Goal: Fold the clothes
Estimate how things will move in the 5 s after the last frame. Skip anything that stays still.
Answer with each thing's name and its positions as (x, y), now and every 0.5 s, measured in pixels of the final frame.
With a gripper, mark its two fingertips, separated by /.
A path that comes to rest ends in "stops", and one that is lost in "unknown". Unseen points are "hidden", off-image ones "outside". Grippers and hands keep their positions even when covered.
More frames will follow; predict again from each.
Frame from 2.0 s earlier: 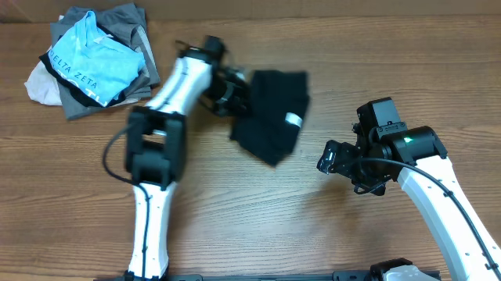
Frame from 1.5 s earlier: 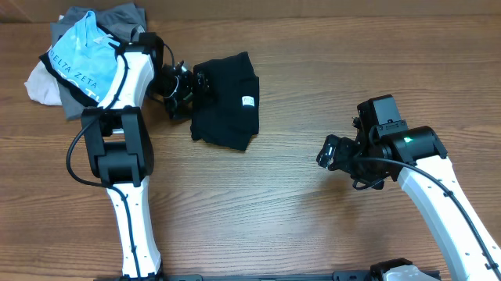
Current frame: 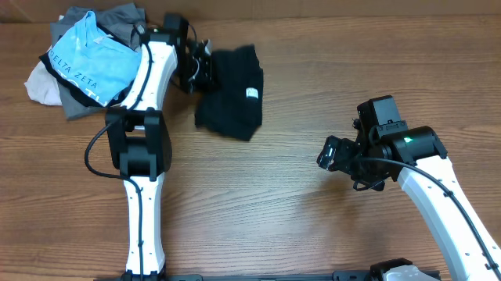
folded black shirt: (230, 94) (197, 61) (157, 44) (134, 39) (119, 41) (109, 47) (100, 52) (94, 53) stops
robot's left gripper: (216, 85)/(217, 84) (183, 53)/(184, 53) (133, 22)/(134, 22) (111, 25)/(112, 24) (89, 28)/(90, 27) (89, 47)/(90, 46) (64, 61)/(81, 47) (51, 76)/(80, 50) (51, 29)/(51, 29) (69, 47)/(69, 47) (67, 20)/(67, 20)

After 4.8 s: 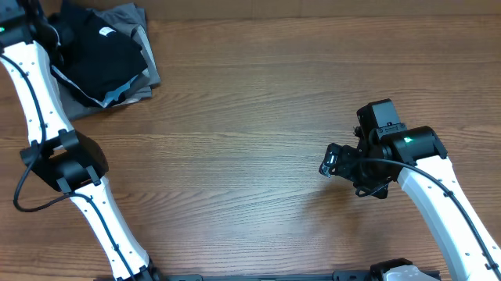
robot's left gripper: (68, 37)/(68, 37) (85, 31)/(85, 31) (88, 50)/(102, 41) (76, 21)/outside (73, 38)/(114, 23) (127, 168)/(178, 184) outside outside stops
robot's right gripper: (321, 172)/(358, 186) (320, 170)/(357, 185) (321, 170)/(357, 185) (323, 166)/(361, 180) (345, 156)/(386, 170) (380, 184)/(423, 196) (365, 151)/(404, 165) (356, 148)/(395, 163) (349, 146)/(389, 161) (354, 141)/(391, 158) (366, 151)/(401, 158)

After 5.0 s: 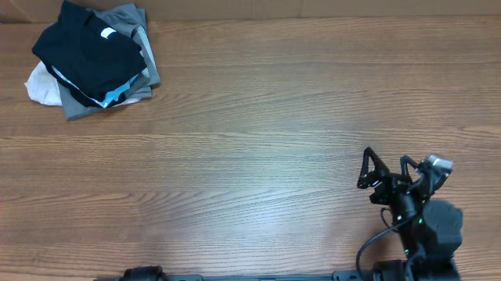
robot's left gripper: outside outside outside outside outside outside (112, 191)/(157, 189) (136, 165)/(175, 164) stops

